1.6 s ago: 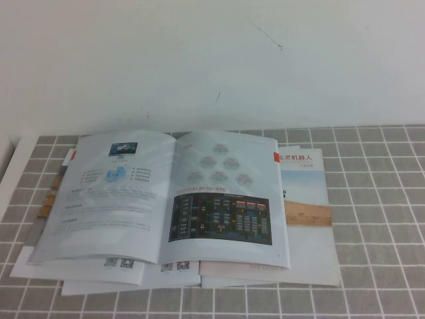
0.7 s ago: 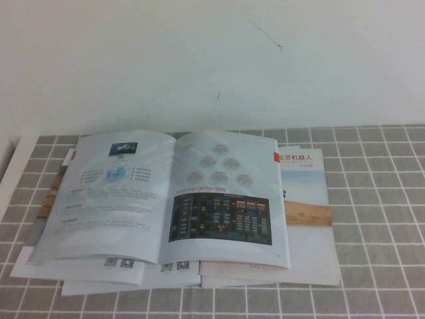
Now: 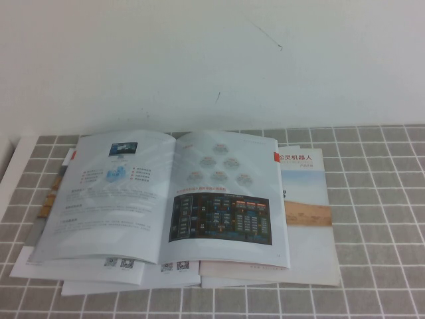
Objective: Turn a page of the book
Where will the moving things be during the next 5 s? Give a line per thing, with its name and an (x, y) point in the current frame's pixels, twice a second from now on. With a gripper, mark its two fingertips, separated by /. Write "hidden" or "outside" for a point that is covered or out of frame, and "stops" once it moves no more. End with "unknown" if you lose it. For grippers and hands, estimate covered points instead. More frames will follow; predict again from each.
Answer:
robot's left gripper: outside outside outside outside outside outside (74, 200)/(74, 200) (112, 220)/(112, 220) (124, 247)/(124, 247) stops
robot's right gripper: outside outside outside outside outside outside (420, 215)/(420, 215) (321, 204)/(332, 201) (275, 212)/(287, 211) (273, 216)/(284, 216) (270, 222)/(281, 223)

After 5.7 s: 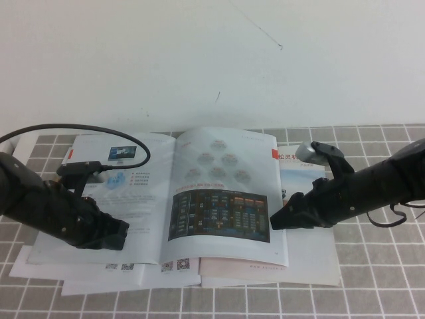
printed book page: (223, 194) (218, 186) (210, 172) (193, 157) (160, 154) (150, 161) (111, 172) (105, 188) (108, 194) stops
robot's left gripper: (124, 247)/(124, 247) (124, 247)/(124, 247) (124, 247)/(124, 247) (125, 246)/(125, 246) (130, 243)/(130, 243) (145, 138)/(145, 138) (141, 55)/(141, 55) (171, 169)/(171, 169) (227, 224)/(227, 224) (233, 230)/(233, 230) (235, 239)/(235, 239)
robot's right gripper: (273, 225)/(285, 225) (264, 217)/(275, 218) (244, 191)/(250, 194) (213, 169)/(217, 169) (179, 197)/(188, 189) (186, 206)/(196, 198) (185, 207)/(195, 200) (236, 190)/(246, 185) (264, 179)/(275, 174) (274, 179)/(274, 179) (271, 238)/(271, 238)

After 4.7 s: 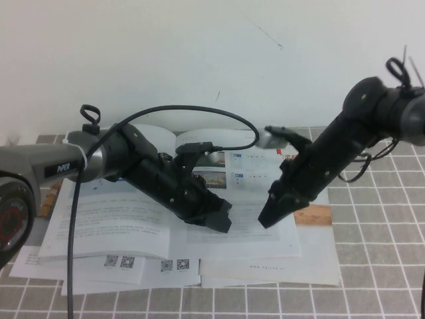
robot's left gripper: (233, 230)/(233, 230) (238, 240)/(238, 240) (184, 132)/(184, 132) outside outside outside outside outside outside outside outside
robot's right gripper: (263, 221)/(263, 221) (271, 212)/(271, 212) (369, 91)/(369, 91) outside outside outside outside outside outside outside outside

